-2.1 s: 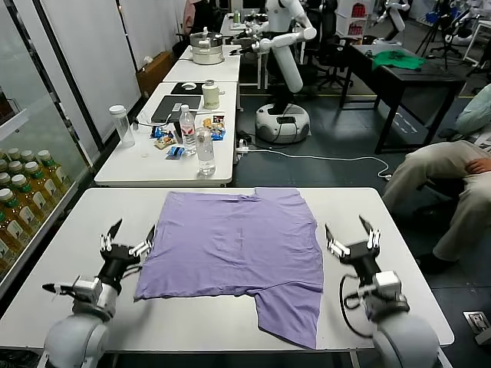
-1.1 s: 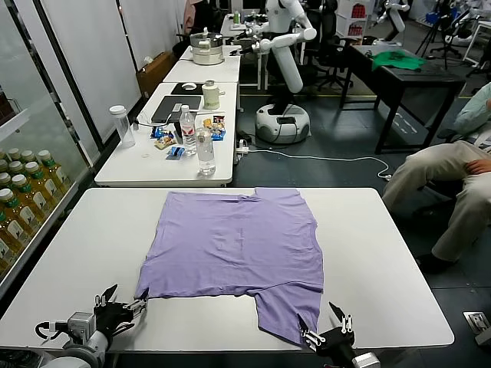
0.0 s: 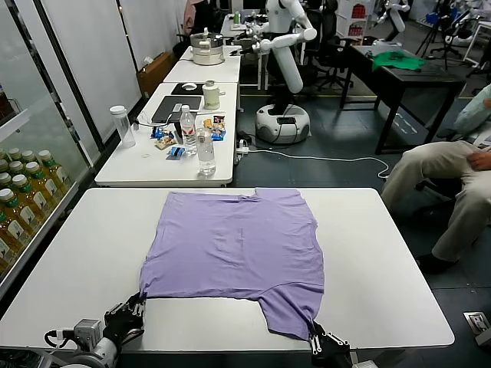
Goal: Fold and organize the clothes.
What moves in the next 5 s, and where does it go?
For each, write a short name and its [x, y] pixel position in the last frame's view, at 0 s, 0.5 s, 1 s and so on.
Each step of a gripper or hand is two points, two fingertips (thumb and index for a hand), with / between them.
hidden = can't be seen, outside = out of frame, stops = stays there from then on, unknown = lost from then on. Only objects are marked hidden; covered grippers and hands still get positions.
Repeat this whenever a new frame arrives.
purple T-shirt: [242, 254] [241, 261] [239, 261] [238, 254] [237, 251] [237, 250] [237, 250] [237, 250] [237, 256] [237, 269] [236, 274]
seated person's hand: [469, 158]/[471, 166] [473, 119]/[469, 128] [466, 132]/[462, 139] [461, 129]/[456, 136] [443, 134]/[439, 142] [413, 144]/[408, 152] [394, 152]/[388, 161] [404, 156]/[398, 165] [435, 157]/[429, 167] [477, 162]/[470, 171] [487, 163]/[481, 172]
robot's left gripper: [138, 293]/[146, 293] [136, 299]/[138, 299] [121, 309]/[123, 309] [129, 280]/[131, 280] [139, 265]/[141, 265] [131, 258]/[144, 259] [117, 267]/[148, 268] [123, 281]/[150, 281] [136, 283]/[145, 282] [132, 297]/[134, 296] [119, 301]/[131, 300]
robot's right gripper: [315, 319]/[313, 319] [328, 318]/[326, 319] [329, 308]/[326, 309] [325, 281]/[323, 282] [319, 267]/[317, 268] [319, 259]/[305, 262] [332, 272]/[303, 279] [328, 288]/[307, 291] [321, 290]/[317, 291] [328, 307]/[326, 308] [341, 295]/[326, 299]

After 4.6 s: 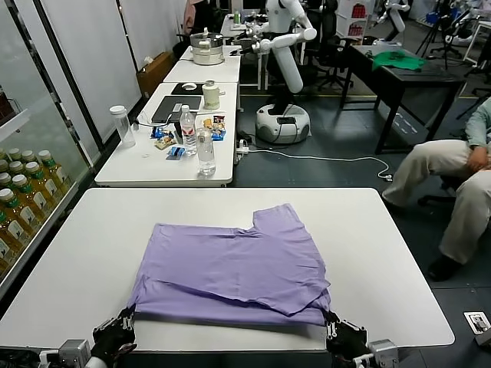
purple T-shirt: [237, 272] [236, 275] [234, 278] [234, 278] [234, 278] [234, 276] [232, 276] [230, 277] [229, 282] [227, 287] [227, 290]
seated person's hand: [485, 163]/[478, 172] [487, 163]/[482, 172] [489, 163]/[486, 172] [489, 161]/[485, 170] [489, 161]/[487, 170] [489, 161]/[488, 170] [489, 159]/[487, 168] [489, 157]/[487, 166] outside outside outside
robot's left gripper: [132, 302]/[134, 302] [114, 296]/[131, 295] [114, 259]/[147, 260] [127, 234]/[155, 236] [134, 226]/[159, 229] [137, 225]/[160, 228] [149, 228]/[158, 229] [148, 226]/[149, 226] [145, 233]/[147, 233] [145, 248]/[146, 248] [140, 259]/[141, 259]
robot's right gripper: [329, 311]/[327, 311] [343, 286]/[324, 290] [334, 229]/[304, 232] [316, 199]/[290, 201] [308, 203]/[284, 204] [304, 209]/[286, 209] [293, 210]/[289, 210] [294, 203]/[292, 203] [303, 220]/[301, 220] [311, 241]/[308, 241] [312, 255]/[309, 255]

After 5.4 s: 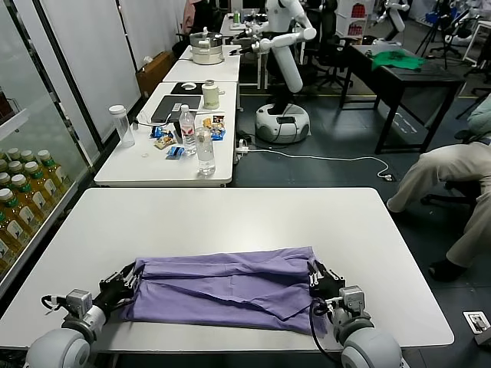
purple T-shirt: [227, 291] [227, 291] [220, 290] [214, 289] [207, 288] [152, 284] [180, 284] [186, 286] stops
robot's left gripper: [135, 264]/[142, 265] [120, 264]/[147, 266] [119, 277]/[149, 273] [134, 282]/[149, 280] [128, 273]/[130, 273] [53, 252]/[57, 252] [165, 253]/[168, 253] [209, 251]/[220, 252] [136, 263]/[167, 263] [128, 276]/[154, 275] [144, 279]/[151, 278]
robot's right gripper: [318, 261]/[310, 263] [331, 263]/[303, 269] [329, 265]/[297, 273] [328, 267]/[296, 275] [330, 265]/[298, 273] stops

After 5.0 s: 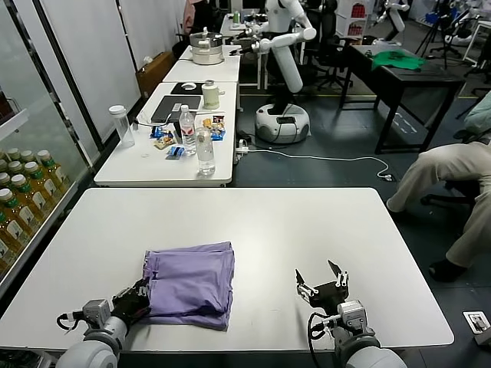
purple T-shirt: [186, 286] [102, 270] [114, 261] [153, 272] [192, 283] [207, 287] [211, 286] [229, 281] [249, 279] stops
robot's left gripper: [144, 279]/[151, 278] [80, 250]/[82, 250] [100, 235]/[103, 236] [203, 241]/[215, 244] [133, 218]/[170, 222] [113, 219]/[153, 222] [107, 223]/[148, 225] [106, 223]/[146, 226] [113, 226]/[152, 231] [115, 221]/[153, 225] [119, 217]/[155, 223]
robot's right gripper: [331, 263]/[300, 271] [333, 262]/[301, 270] [336, 264]/[304, 272] [336, 263]/[304, 271] [313, 260]/[283, 268] [273, 284]/[245, 290] [259, 290]/[246, 291] [273, 263]/[270, 264] [303, 251]/[294, 254] [338, 218]/[311, 224] [369, 205]/[336, 212]

